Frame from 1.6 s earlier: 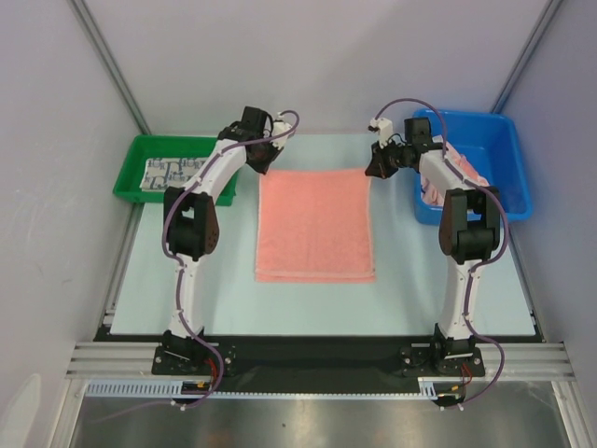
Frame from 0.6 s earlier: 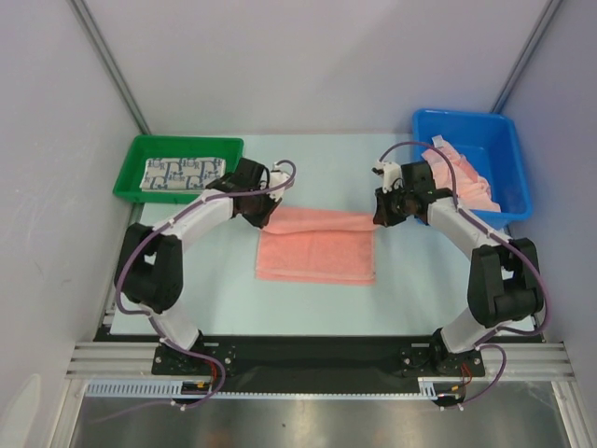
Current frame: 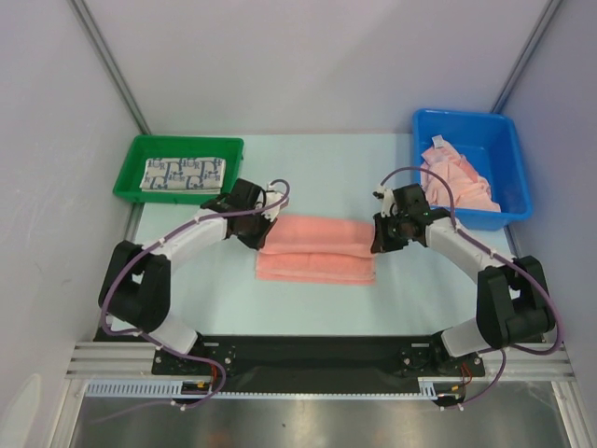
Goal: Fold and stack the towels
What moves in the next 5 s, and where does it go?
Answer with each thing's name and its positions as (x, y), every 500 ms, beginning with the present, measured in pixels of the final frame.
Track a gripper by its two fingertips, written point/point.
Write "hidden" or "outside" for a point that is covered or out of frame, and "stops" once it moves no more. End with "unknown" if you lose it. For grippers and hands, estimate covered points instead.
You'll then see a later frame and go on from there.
plain coral towel: (316, 249) (317, 252) (317, 255) (318, 255) (318, 255) (318, 255) (318, 255) (318, 256) (318, 256) (317, 257) (317, 263)
robot's left gripper: (263, 245)/(263, 245) (265, 258)/(265, 258) (251, 249)/(267, 255) (257, 261)/(271, 260) (262, 261)/(268, 260) (261, 253)/(261, 253) (262, 263)/(262, 263) (263, 265)/(263, 265) (264, 265)/(264, 265) (261, 256)/(261, 256) (257, 283)/(257, 283)
robot's right gripper: (373, 250)/(373, 250) (375, 266)/(376, 266) (372, 258)/(381, 259) (374, 273)/(383, 278) (377, 270)/(379, 271) (380, 263)/(380, 263) (375, 268)/(380, 271) (369, 270)/(378, 275) (376, 274)/(376, 274) (377, 253)/(377, 253) (379, 292)/(379, 292)

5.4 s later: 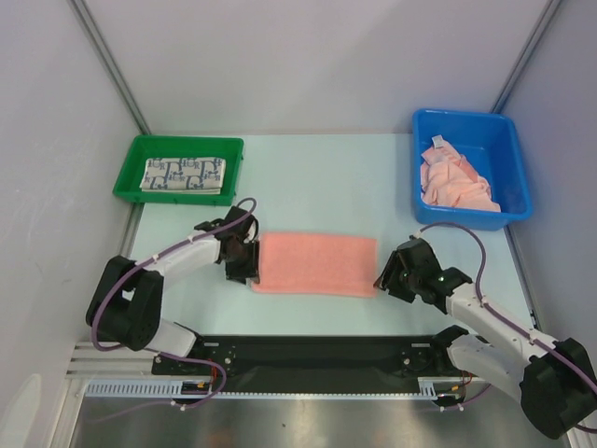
plain coral towel: (316, 264) (316, 264) (317, 264) (300, 241) (255, 189) (216, 165) (190, 167) (182, 169) stops
pale pink towel with small motif: (455, 180) (455, 180) (455, 180) (455, 180) (455, 180) (455, 180) (455, 180) (455, 180) (455, 180) (455, 180) (409, 199)
coral and white patterned towel: (461, 182) (461, 182) (461, 182) (461, 182) (461, 182) (461, 182) (461, 182) (461, 182) (461, 182) (461, 182) (414, 182)
robot's left gripper: (246, 281)/(258, 280) (249, 259)/(266, 259) (270, 258)/(271, 258) (268, 218)/(268, 218) (219, 157)/(219, 157) (167, 153)/(167, 153) (148, 158)/(148, 158) (133, 156)/(147, 156) (179, 143)/(210, 143) (236, 190)/(263, 189) (245, 188)/(271, 188)
robot's right gripper: (375, 284)/(388, 291) (368, 263)/(384, 268) (367, 255)/(383, 259) (364, 234)/(380, 238) (358, 226)/(374, 231) (353, 220)/(369, 224) (351, 224)/(368, 227) (352, 224)/(369, 227) (375, 128)/(404, 139) (442, 151)/(464, 162) (464, 131)/(464, 131)

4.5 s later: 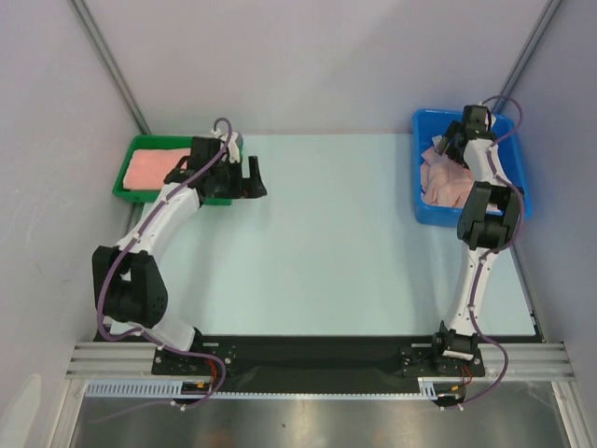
pale pink towel with small motif: (455, 180) (407, 201) (358, 221) (345, 253) (344, 255) (344, 255) (344, 255) (344, 255) (326, 266) stops
coral and white patterned towel: (461, 182) (411, 182) (362, 182) (348, 188) (348, 188) (360, 166) (455, 156) (468, 181) (465, 190) stops
robot's left gripper: (238, 192)/(265, 192) (244, 187)/(270, 187) (228, 188)/(257, 188) (251, 215)/(276, 214) (313, 253)/(337, 261) (330, 264)/(330, 264) (297, 271)/(307, 274) (306, 288)/(306, 288) (277, 291)/(277, 291) (320, 177)/(338, 181) (337, 201)/(352, 208)
robot's right gripper: (442, 154)/(464, 165) (464, 123)/(464, 123) (347, 210)/(347, 210) (332, 225)/(349, 223) (350, 166)/(369, 170) (356, 153)/(356, 153) (488, 101)/(488, 101) (432, 151)/(448, 157) (369, 199)/(380, 201) (367, 248)/(380, 259) (366, 248)/(375, 263)

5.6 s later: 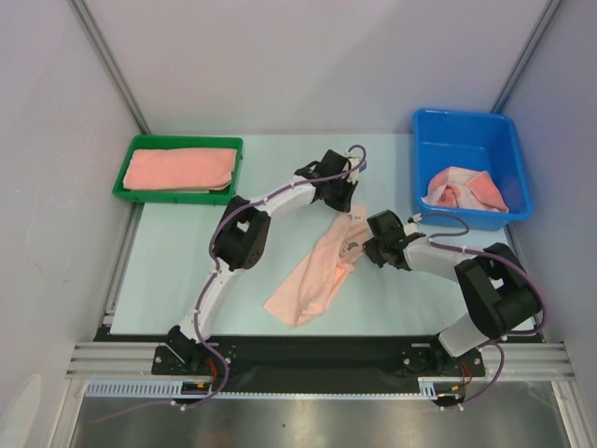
pale pink towel with small motif: (322, 268) (327, 268) (329, 265) (329, 246) (328, 226) (331, 219) (341, 234) (326, 237) (316, 231) (316, 237) (314, 257)
robot's left gripper: (348, 210)/(348, 210) (295, 225)/(302, 224) (281, 219)/(296, 217) (289, 223)/(298, 222) (297, 223)/(297, 223) (267, 142)/(267, 142) (280, 177)/(280, 177) (262, 149)/(262, 149) (280, 146)/(280, 146) (281, 164)/(281, 164) (275, 211)/(275, 211)
robot's right gripper: (367, 250)/(367, 250) (363, 229)/(363, 229) (350, 238)/(350, 238) (345, 236)/(345, 236) (340, 226)/(340, 226) (364, 159)/(364, 159) (388, 193)/(388, 193) (361, 158)/(361, 158) (352, 158)/(352, 158) (352, 174)/(352, 174) (350, 232)/(350, 232)

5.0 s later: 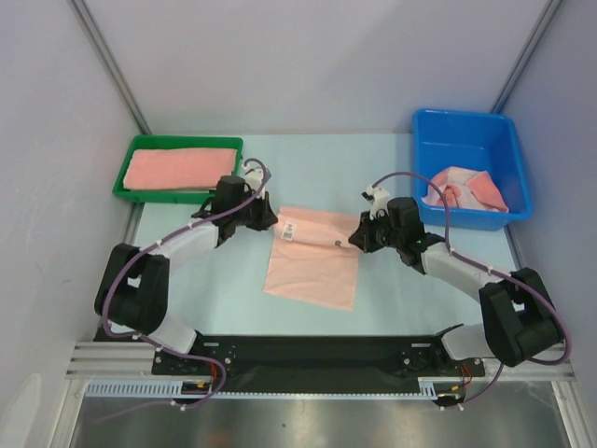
pale pink towel with small motif: (314, 259) (315, 261) (315, 261) (315, 261) (315, 261) (315, 261) (315, 261) (315, 261) (314, 263) (313, 268) (311, 272)
robot's left gripper: (276, 219)/(276, 219) (266, 248)/(275, 249) (268, 257)/(282, 256) (273, 273)/(284, 272) (264, 275)/(279, 274) (267, 276)/(279, 275) (269, 276)/(278, 275) (273, 266)/(273, 266) (263, 271)/(263, 271) (260, 278)/(260, 278) (257, 288)/(257, 288)
robot's right gripper: (350, 239)/(350, 239) (350, 273)/(355, 271) (356, 278)/(363, 280) (356, 285)/(361, 287) (358, 286)/(358, 286) (358, 288)/(358, 288) (358, 288)/(358, 288) (357, 282)/(357, 282) (350, 286)/(350, 286) (351, 295)/(351, 295) (350, 311)/(350, 311)

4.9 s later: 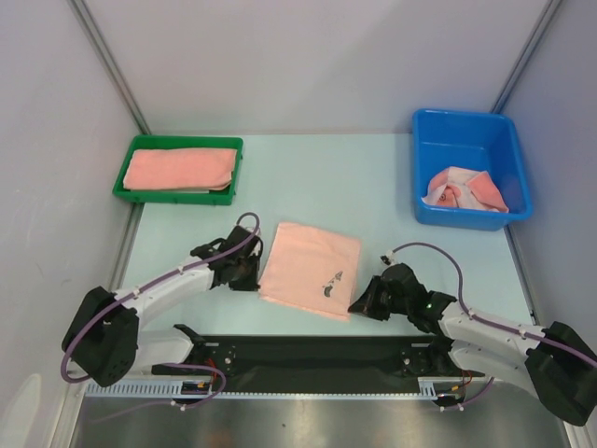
robot's left gripper: (256, 288)/(256, 288) (260, 279)/(260, 279) (256, 296)/(256, 296) (248, 281)/(262, 281) (298, 252)/(307, 254) (324, 304)/(331, 307) (330, 312)/(336, 314) (330, 312)/(336, 315) (325, 302)/(337, 308) (281, 216)/(295, 219) (281, 233)/(292, 236)
robot's right gripper: (349, 309)/(349, 309) (347, 298)/(347, 298) (353, 320)/(353, 320) (350, 307)/(359, 311) (367, 260)/(374, 263) (361, 246)/(368, 253) (358, 246)/(364, 254) (354, 233)/(358, 239) (362, 232)/(367, 236) (356, 225)/(364, 226) (356, 241)/(363, 241)

